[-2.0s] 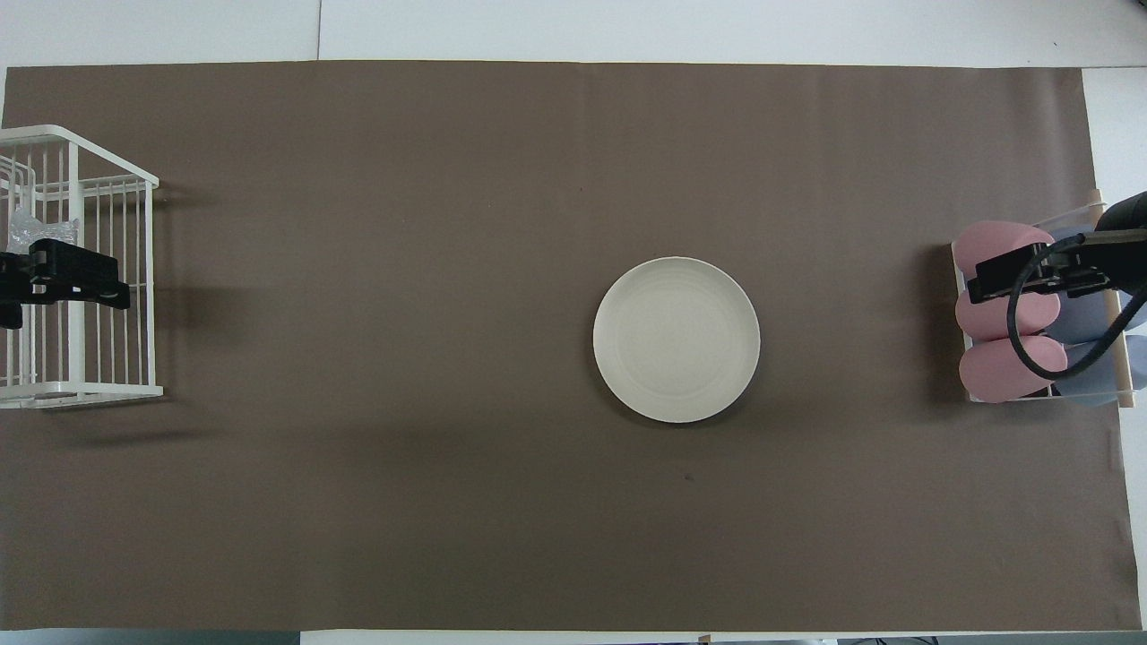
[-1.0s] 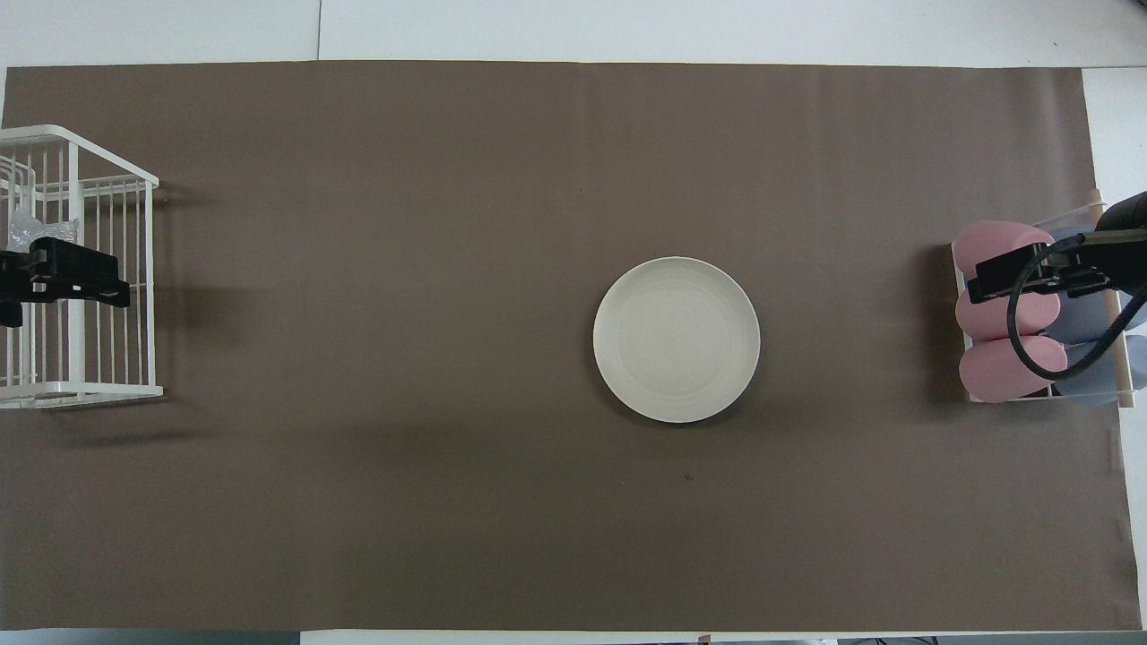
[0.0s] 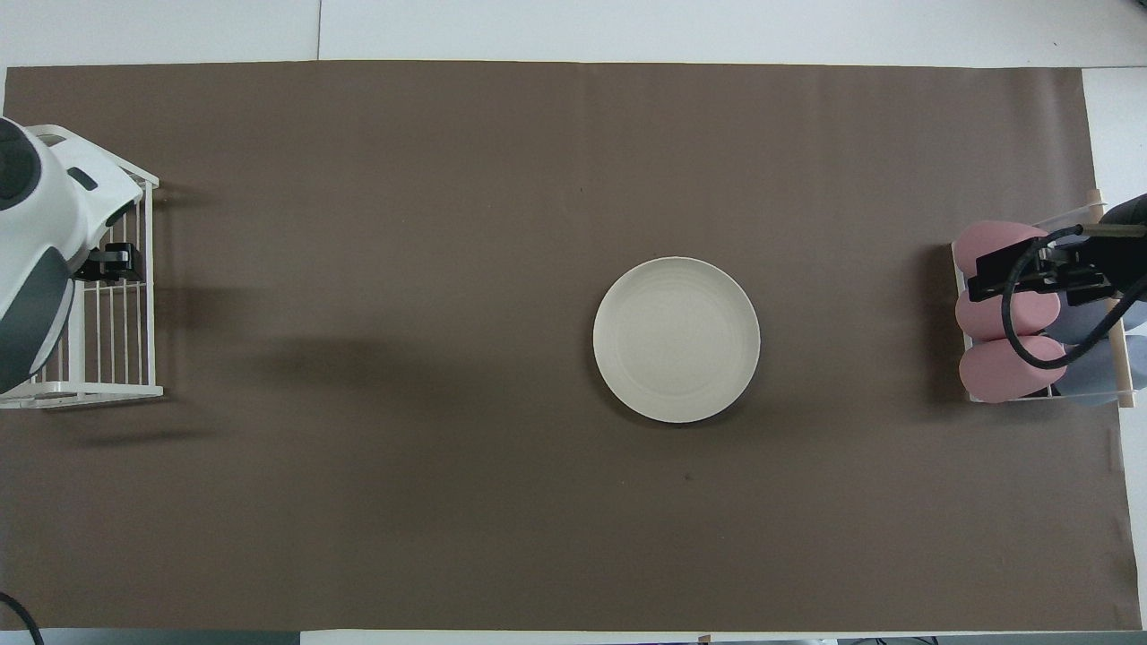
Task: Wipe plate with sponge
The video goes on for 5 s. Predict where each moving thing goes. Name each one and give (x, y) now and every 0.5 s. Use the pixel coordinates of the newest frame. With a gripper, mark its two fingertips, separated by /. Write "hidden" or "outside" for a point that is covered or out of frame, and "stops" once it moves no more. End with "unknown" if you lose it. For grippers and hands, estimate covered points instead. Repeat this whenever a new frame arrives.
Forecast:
silver mesh sponge: hidden hidden hidden hidden (47, 254) (168, 249) (275, 252) (387, 296) (451, 322) (475, 332) (490, 342)
robot's left gripper: (101, 275)/outside (115, 266)/(16, 258) (97, 268)/(24, 263) (53, 264)/(47, 263) (45, 244)/(39, 244) (167, 247)/(163, 248) (255, 245)/(253, 248) (373, 303)/(372, 305) (444, 334)/(443, 335) (453, 340)/(453, 341) (473, 352)/(472, 353)
robot's right gripper: (1069, 293)/(976, 289) (1022, 310)/(929, 292) (1011, 319)/(919, 289) (1006, 320)/(914, 290) (1004, 322)/(913, 288) (941, 331)/(859, 274) (861, 365)/(783, 301) (827, 360)/(764, 282) (724, 381)/(676, 293) (655, 392)/(612, 305) (556, 379)/(527, 289)

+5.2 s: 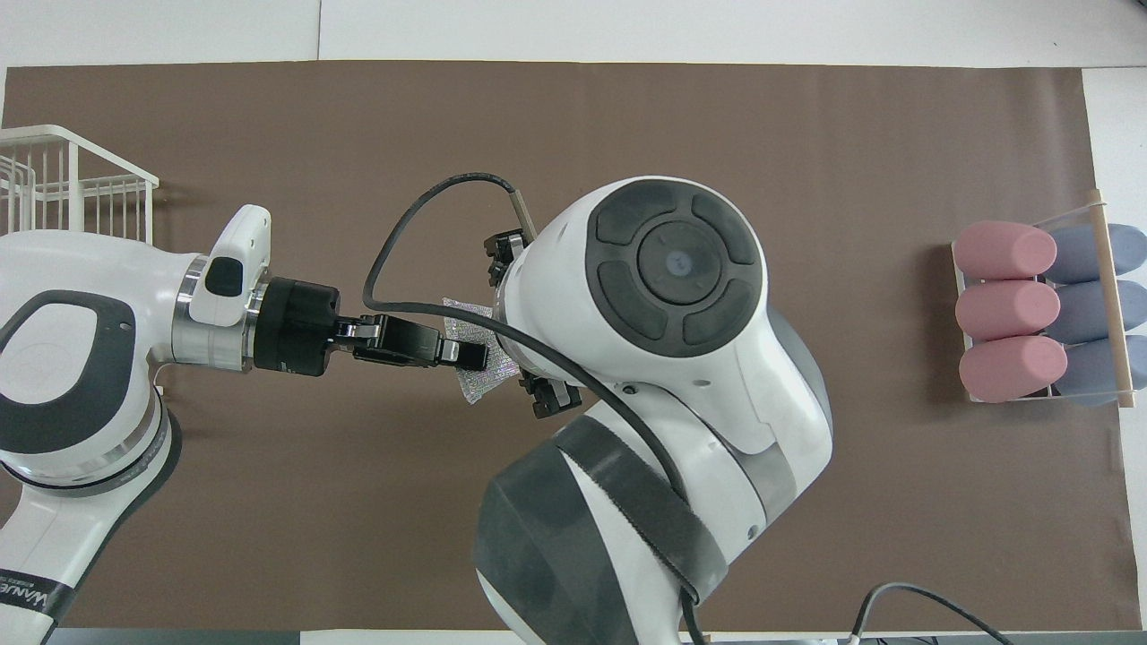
silver mesh sponge: (500, 348) (500, 348) (498, 348) (498, 349) (501, 349) (529, 337) (604, 336) (642, 357) (659, 351) (686, 341) (658, 353)
robot's left gripper: (479, 355)/(479, 356) (478, 355)/(478, 355) (478, 355)/(477, 355) (478, 356)/(477, 357) (480, 356)/(473, 359) (447, 360)/(425, 366) (364, 350)/(323, 356) (297, 334)/(234, 336) (278, 332)/(211, 332) stops
robot's right gripper: (531, 373)/(503, 283) (524, 374)/(498, 289) (529, 378)/(504, 302) (517, 350)/(513, 335) (517, 348)/(514, 339) (555, 322)/(552, 313) (640, 335)/(637, 328) (651, 357)/(648, 350) (666, 349)/(663, 343) (700, 333)/(697, 328) (652, 355)/(649, 348)

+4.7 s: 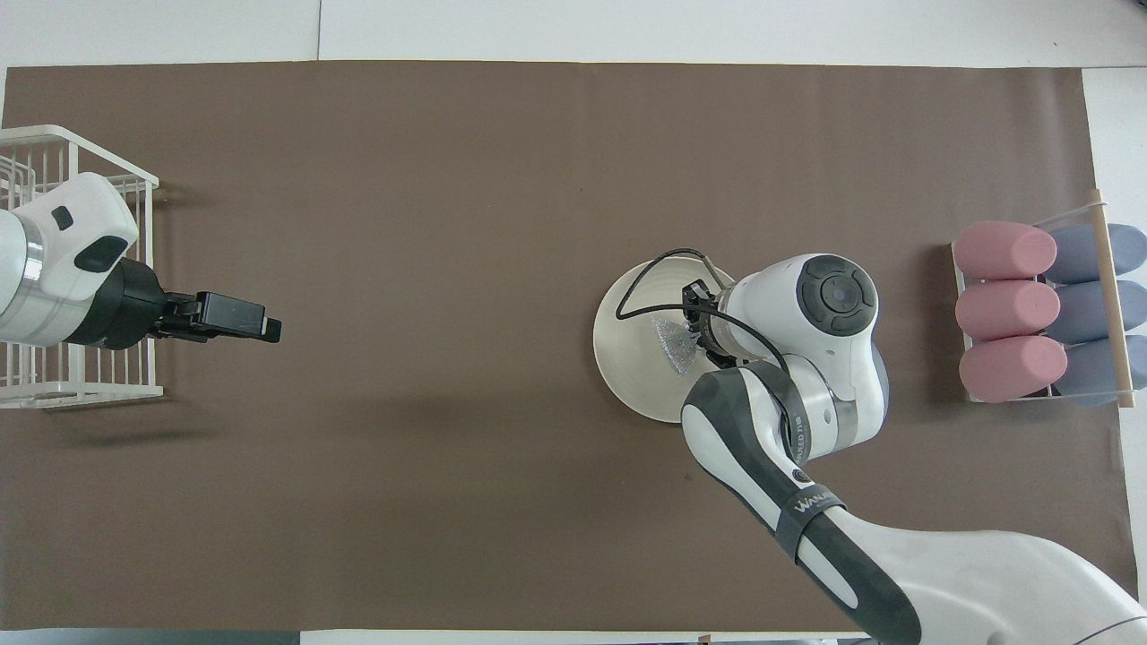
silver mesh sponge: (685, 342) (642, 360) (658, 351) (678, 341) (693, 336) (655, 351) (630, 363) (606, 340) (552, 332) hidden hidden
robot's left gripper: (271, 330)/(204, 331) (270, 330)/(202, 331) (269, 328)/(201, 331) (267, 323)/(200, 328) (268, 321)/(200, 326) (268, 321)/(200, 326) (268, 320)/(200, 325) (268, 320)/(200, 325) (292, 308)/(249, 330) (359, 325)/(346, 346) (409, 341)/(396, 350)
robot's right gripper: (692, 337)/(689, 331) (634, 362)/(632, 356) (663, 345)/(660, 340) (689, 334)/(685, 328) (702, 328)/(698, 323) (666, 346)/(663, 340) (636, 360)/(633, 354) (619, 337)/(616, 330) (537, 325)/(534, 316) (482, 348)/(481, 338) (481, 345)/(480, 335)

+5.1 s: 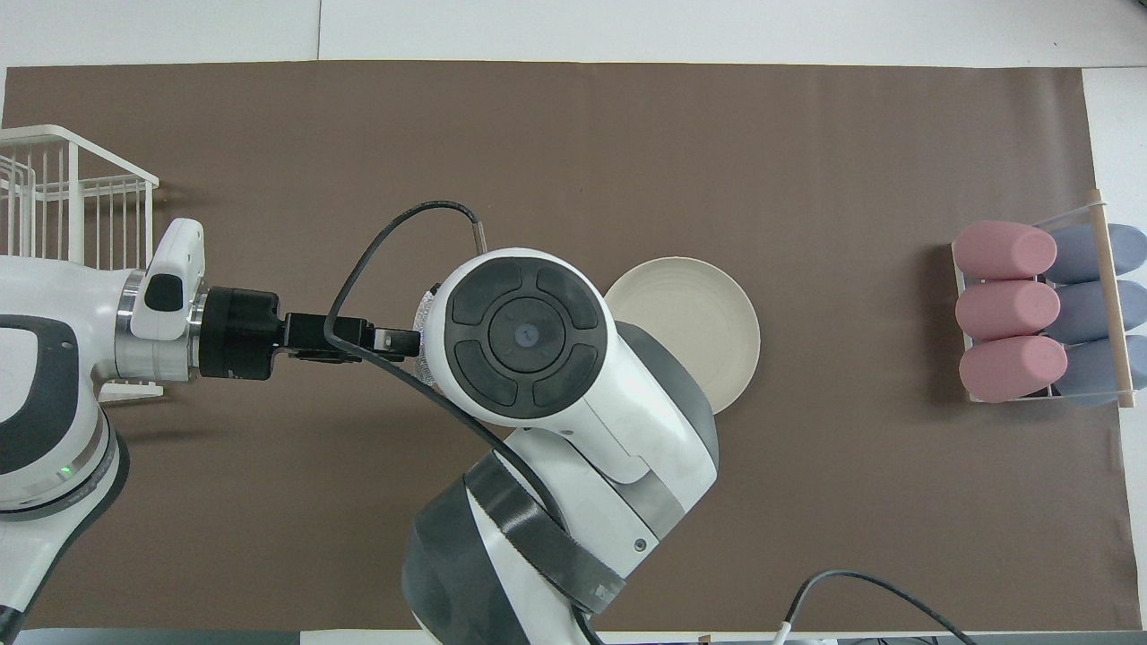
silver mesh sponge: hidden hidden hidden (478, 331) (462, 328) (396, 323) (316, 332) (120, 346) hidden hidden hidden
robot's left gripper: (413, 341)/(400, 349) (428, 339)/(418, 343) (439, 334)/(438, 334) (438, 333)/(438, 334) (424, 326)/(424, 327) (352, 318)/(350, 319) (238, 328)/(235, 328) (106, 321)/(102, 321) outside (3, 234)/outside (17, 238)/(13, 237)
robot's right gripper: (481, 345)/(480, 335) (484, 342)/(483, 333) (489, 339)/(489, 330) (494, 349)/(492, 312) (602, 327)/(571, 242) (774, 319)/(708, 247) (941, 319)/(848, 289) (1000, 302)/(906, 293) (1034, 306)/(942, 309) (1039, 307)/(946, 310) (1066, 301)/(971, 306)

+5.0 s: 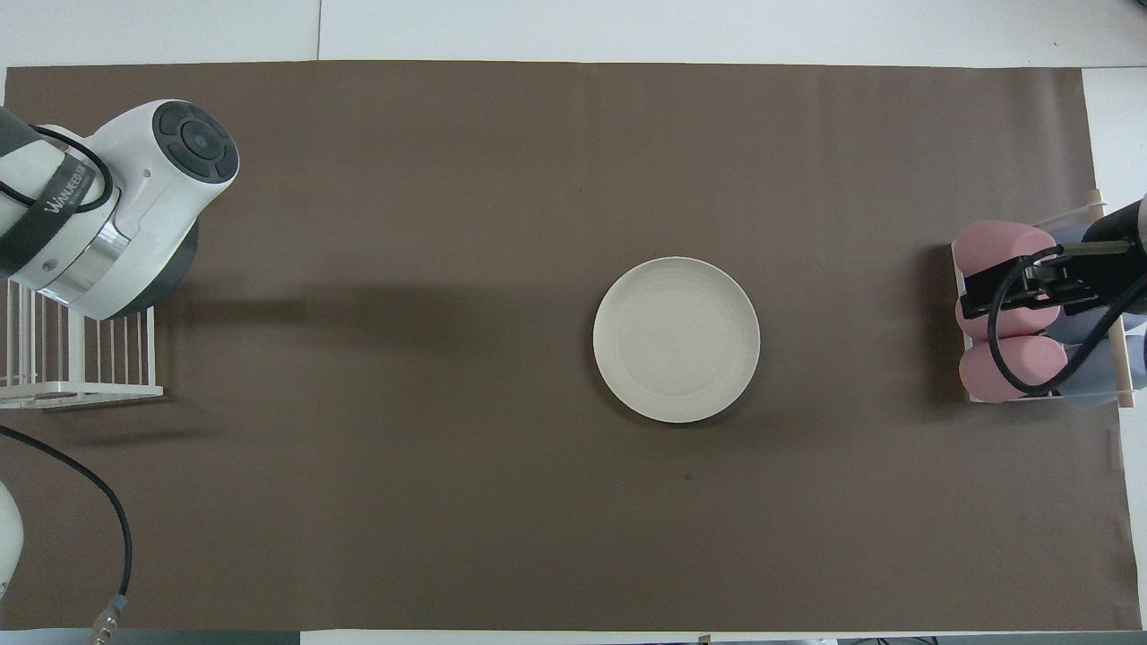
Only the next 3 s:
robot's left gripper: (15, 237)/(12, 236) (36, 239)/(33, 238) (72, 242)/(37, 234) (120, 248)/(23, 230) (138, 220)/(36, 229) (88, 262)/outside (127, 320)/(24, 338)
robot's right gripper: (1065, 302)/(969, 306) (1073, 289)/(979, 299) (1084, 290)/(989, 298) stops

